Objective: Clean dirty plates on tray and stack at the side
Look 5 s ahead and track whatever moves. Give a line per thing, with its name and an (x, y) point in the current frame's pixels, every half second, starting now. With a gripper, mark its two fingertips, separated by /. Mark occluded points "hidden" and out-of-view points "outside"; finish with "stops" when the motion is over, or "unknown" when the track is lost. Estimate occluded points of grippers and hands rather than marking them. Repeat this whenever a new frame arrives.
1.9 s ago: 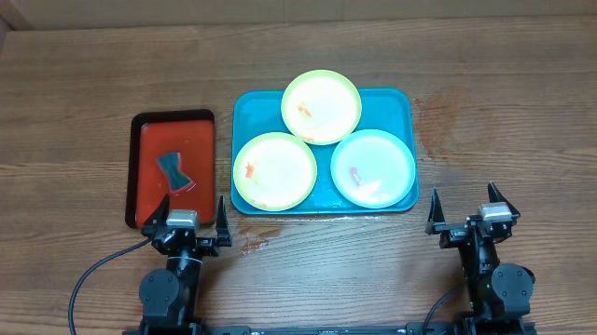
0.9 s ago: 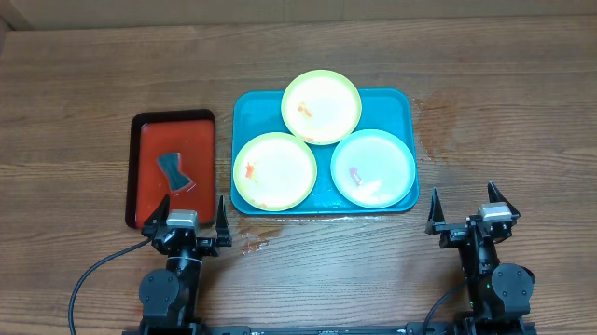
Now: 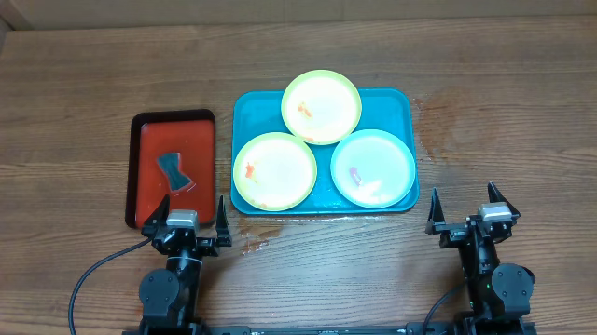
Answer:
robot's left gripper: (170, 196)/(220, 197) (181, 190)/(231, 197) (151, 166)/(217, 187) (176, 117)/(230, 126) (145, 125)/(195, 109) (135, 151)/(172, 126) (163, 170)/(194, 149) (162, 170)/(186, 155) (161, 173)/(188, 158) (170, 175)/(183, 168) (169, 195)/(187, 186)

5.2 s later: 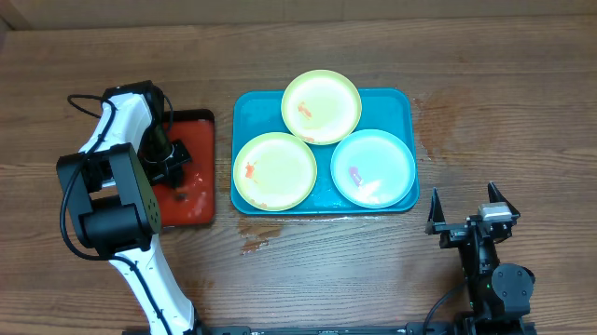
dark green and orange sponge: (175, 177) (172, 170) (167, 156) (164, 144) (170, 140) (252, 153) (275, 170) (273, 169) stops
robot's left gripper: (178, 187)/(178, 187) (172, 181)/(186, 174) (160, 153)/(161, 153) (171, 167)/(172, 167) (172, 137)/(172, 137) (268, 148)/(268, 148) (268, 173)/(285, 166) (217, 131)/(259, 109) (165, 140)/(208, 114) stops
robot's right gripper: (435, 189)/(488, 182) (435, 189)/(488, 182) (435, 189)/(488, 182) (435, 189)/(488, 182) (435, 189)/(488, 182) (435, 189)/(488, 182) (435, 189)/(488, 182) (435, 189)/(488, 182) (422, 192)/(475, 174) (414, 200)/(465, 159) (343, 105)/(362, 98)

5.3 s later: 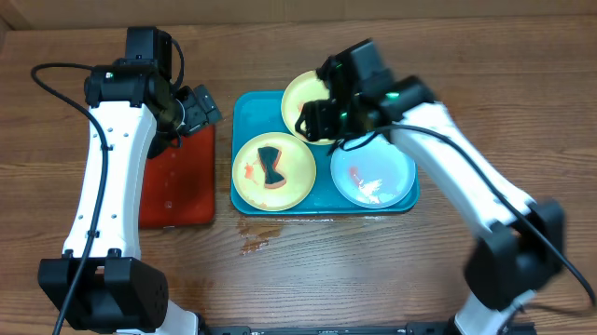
dark green and orange sponge: (271, 167) (271, 167) (271, 167) (271, 167) (271, 167) (271, 167) (272, 169) (248, 170) (259, 169) (246, 164) (200, 154)
yellow plate: (274, 171) (274, 171) (274, 171) (274, 171) (274, 171) (274, 171) (274, 171) (274, 170) (274, 170) (276, 167) (280, 159)
robot's left gripper: (168, 144)/(211, 118) (168, 144)/(211, 118) (177, 142)/(219, 117) (231, 143)/(240, 139) (267, 157)/(284, 150) (253, 164)/(270, 156) (267, 170)/(271, 168) (238, 167)/(238, 167) (276, 159)/(276, 159) (233, 164)/(233, 164) (215, 123)/(215, 123)
robot's right gripper: (299, 132)/(323, 129) (304, 151)/(322, 148) (307, 157)/(322, 154) (314, 161)/(316, 161) (313, 162)/(316, 161) (313, 161)/(316, 161) (313, 161)/(316, 161) (313, 161)/(316, 161) (313, 162)/(316, 161) (313, 161)/(314, 161) (317, 157)/(317, 157)

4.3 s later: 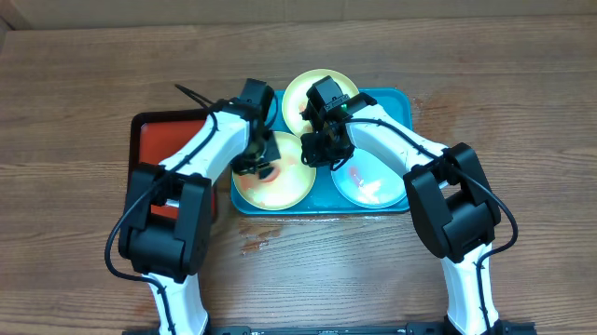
dark green and orange sponge: (265, 167) (219, 158) (172, 148) (154, 150) (154, 150) (154, 150) (154, 150) (154, 149) (160, 147) (168, 145) (168, 145)
yellow plate: (274, 170) (278, 162) (282, 154) (289, 132) (291, 132) (348, 115) (438, 113) (457, 124) stops
robot's left gripper: (255, 167)/(255, 167) (234, 128)/(234, 128) (166, 138)/(166, 138) (145, 146)/(146, 145) (146, 146)/(146, 146) (146, 146)/(147, 146) (147, 145)/(147, 145) (147, 144)/(147, 144) (152, 142)/(153, 142) (159, 140)/(160, 140) (159, 139)/(160, 139)
robot's right gripper: (313, 162)/(316, 161) (314, 162)/(314, 162) (307, 133)/(307, 133) (296, 115)/(296, 115) (307, 124)/(307, 124) (383, 92)/(383, 92) (498, 124)/(498, 124) (487, 135)/(503, 145) (423, 55)/(447, 58) (345, 73)/(377, 63) (348, 94)/(360, 89)

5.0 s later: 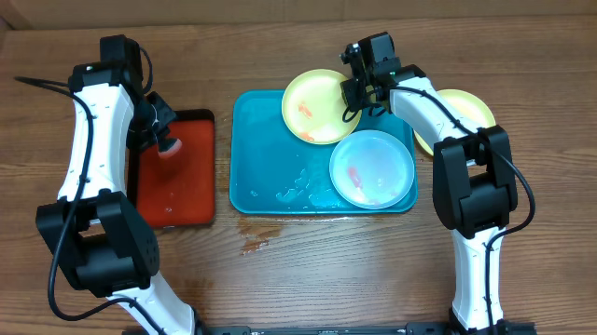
dark green and orange sponge: (168, 145) (194, 146) (219, 146) (245, 147) (274, 154) (272, 149) (255, 132) (250, 138) (245, 142) (239, 133) (233, 124)
yellow plate: (321, 106) (306, 122) (291, 138) (276, 154) (275, 151) (275, 149) (275, 149) (275, 149) (276, 149) (280, 150) (283, 150)
robot's left gripper: (159, 139)/(160, 139) (161, 138)/(161, 138) (192, 133)/(192, 133) (244, 139)/(244, 139) (277, 142)/(277, 142) (260, 148)/(261, 148) (262, 122)/(262, 121) (271, 137)/(271, 137) (249, 134)/(249, 134) (278, 156)/(278, 156) (238, 153)/(238, 153)
robot's right gripper: (348, 94)/(360, 89) (333, 115)/(333, 115) (312, 138)/(317, 136) (314, 141)/(314, 141) (317, 146)/(317, 146) stops

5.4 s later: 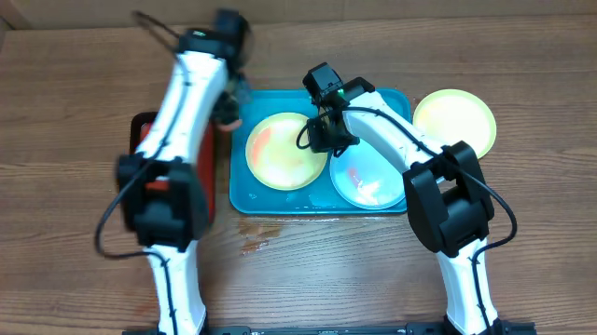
dark green and orange sponge: (228, 117) (189, 127) (166, 132) (166, 132) (166, 132) (166, 132) (166, 131) (166, 131) (166, 131) (168, 130) (171, 129)
yellow plate: (286, 151) (290, 127) (315, 111) (373, 103) (430, 96) (463, 98) (458, 115) (455, 126) stops
light blue plate: (372, 168) (372, 168) (372, 168) (372, 168) (372, 168) (372, 168) (372, 168) (372, 168) (372, 168) (361, 170) (346, 170)
robot's left gripper: (226, 114)/(226, 114) (163, 125)/(163, 125) (159, 127)/(159, 127) (160, 127)/(160, 127) (160, 128)/(160, 127) (160, 127)/(160, 127) (160, 127)/(160, 126) (159, 126)/(160, 126) (159, 126)/(160, 126) (160, 126)/(160, 126) (171, 124)/(171, 123)
robot's right gripper: (326, 146)/(326, 146) (313, 108)/(313, 108) (298, 94)/(298, 94) (333, 88)/(334, 88) (447, 87)/(447, 87) (515, 114)/(515, 114) (488, 118)/(503, 126) (399, 126)/(414, 122) (390, 149)/(410, 136) (393, 156)/(404, 151) (381, 160)/(389, 158)

